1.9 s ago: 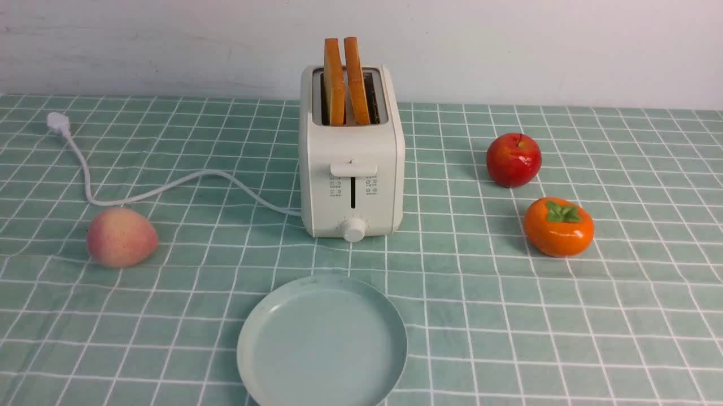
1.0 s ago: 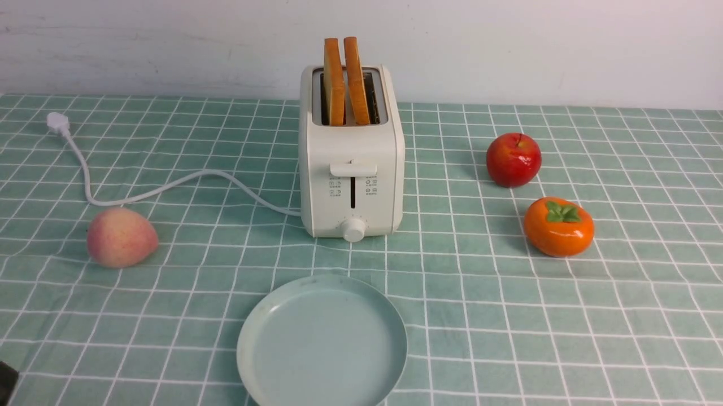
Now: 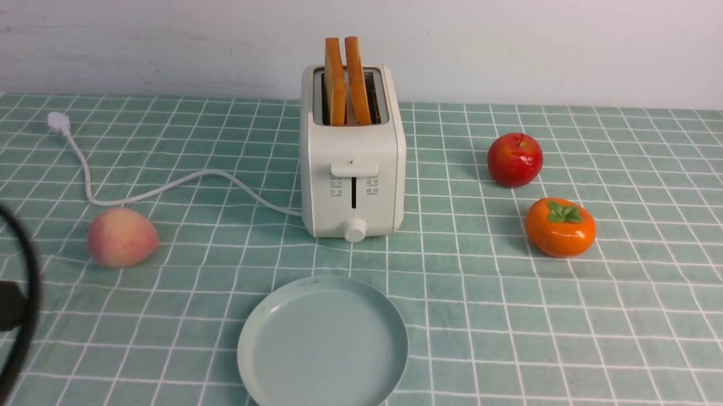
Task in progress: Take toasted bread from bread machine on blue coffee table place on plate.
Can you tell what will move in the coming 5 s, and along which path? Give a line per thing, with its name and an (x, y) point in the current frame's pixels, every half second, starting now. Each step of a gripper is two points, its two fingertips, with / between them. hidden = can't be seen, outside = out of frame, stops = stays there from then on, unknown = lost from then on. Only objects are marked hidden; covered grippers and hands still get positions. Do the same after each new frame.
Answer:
toast slice: (336, 94) (336, 94) (336, 94) (334, 90) (326, 97) (330, 191) (335, 285) (328, 325) (314, 345) stops
robot's left gripper: (0, 305)/(0, 305) (170, 125)/(170, 125) (321, 74)/(322, 74) (319, 87)/(352, 86) (309, 25)/(314, 25) (212, 67)/(218, 67) (293, 279)/(297, 277) (292, 313)/(328, 305) (208, 327)/(225, 327) (54, 322)/(54, 322) outside
robot's right gripper: outside outside outside outside outside outside outside outside (718, 207)/outside (483, 93)/(500, 93) (348, 63)/(392, 56)

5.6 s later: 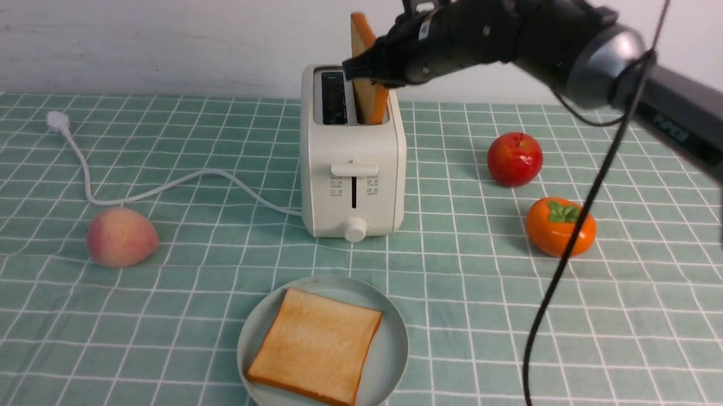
toast slice: (368, 73) (406, 106) (324, 274) (303, 321) (321, 332) (329, 336) stops
robot's right gripper: (375, 70)/(383, 68) (480, 28)/(491, 26) (319, 250)/(327, 251) (325, 289)/(342, 290) (397, 234)/(436, 225) outside outside outside stops

